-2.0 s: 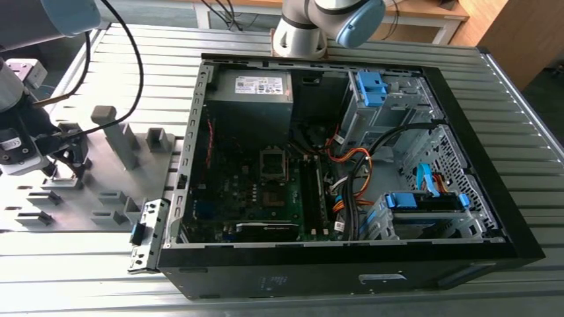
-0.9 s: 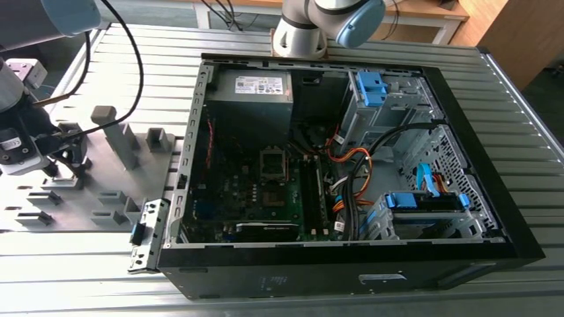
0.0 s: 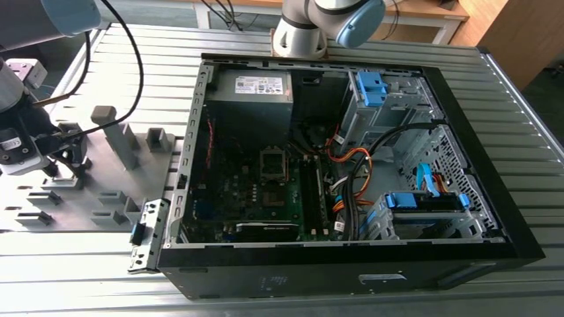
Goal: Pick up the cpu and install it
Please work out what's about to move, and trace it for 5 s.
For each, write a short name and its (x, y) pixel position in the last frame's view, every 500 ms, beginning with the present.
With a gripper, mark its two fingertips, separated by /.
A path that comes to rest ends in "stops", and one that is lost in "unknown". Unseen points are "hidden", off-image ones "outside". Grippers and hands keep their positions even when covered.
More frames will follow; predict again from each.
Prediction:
square silver CPU chip: (63, 172) (63, 171) (62, 169) (59, 166) (57, 164) (55, 162) stops
gripper: (82, 178)/(59, 179) (81, 178)/(59, 179) (79, 176)/(57, 177) (77, 173)/(54, 174) (74, 170)/(50, 171) (72, 168)/(48, 169) stops

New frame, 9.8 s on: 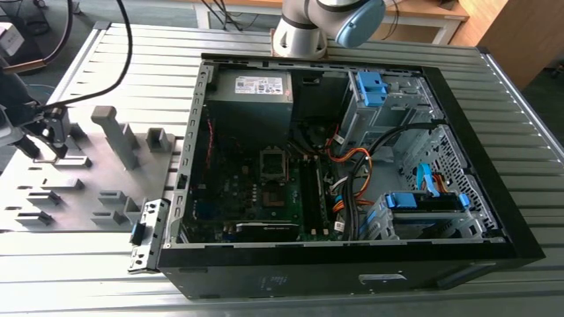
square silver CPU chip: (46, 154) (45, 153) (45, 153) (44, 152) (44, 152) (43, 152) (42, 150) (40, 148) (37, 146) (35, 143) (33, 141)
gripper: (65, 160)/(40, 161) (65, 160)/(40, 161) (64, 159)/(39, 160) (64, 159)/(39, 160) (64, 159)/(39, 160) (63, 158)/(38, 159) (61, 156)/(36, 157) (59, 154)/(33, 155) (57, 151)/(31, 152) (54, 149)/(28, 150) (53, 147)/(26, 148)

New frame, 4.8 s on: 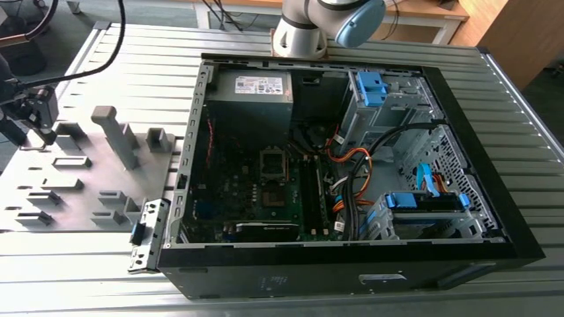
square silver CPU chip: (34, 142) (32, 140) (30, 137) (26, 133) (23, 130) (20, 126) (17, 122) (13, 118) (11, 116) (8, 113) (5, 110)
gripper: (53, 148)/(27, 149) (51, 146)/(25, 147) (49, 144)/(23, 144) (47, 141)/(20, 142) (44, 138)/(16, 138) (40, 134)/(12, 135) (37, 130)/(8, 131) (33, 126)/(4, 127) (31, 124)/(1, 124) (28, 121)/outside (25, 117)/outside

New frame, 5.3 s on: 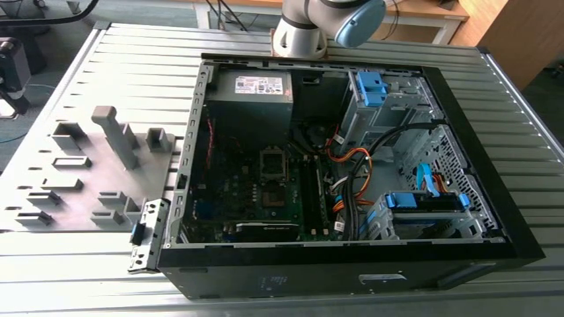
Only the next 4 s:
gripper: (23, 115)/outside (19, 111)/outside stops

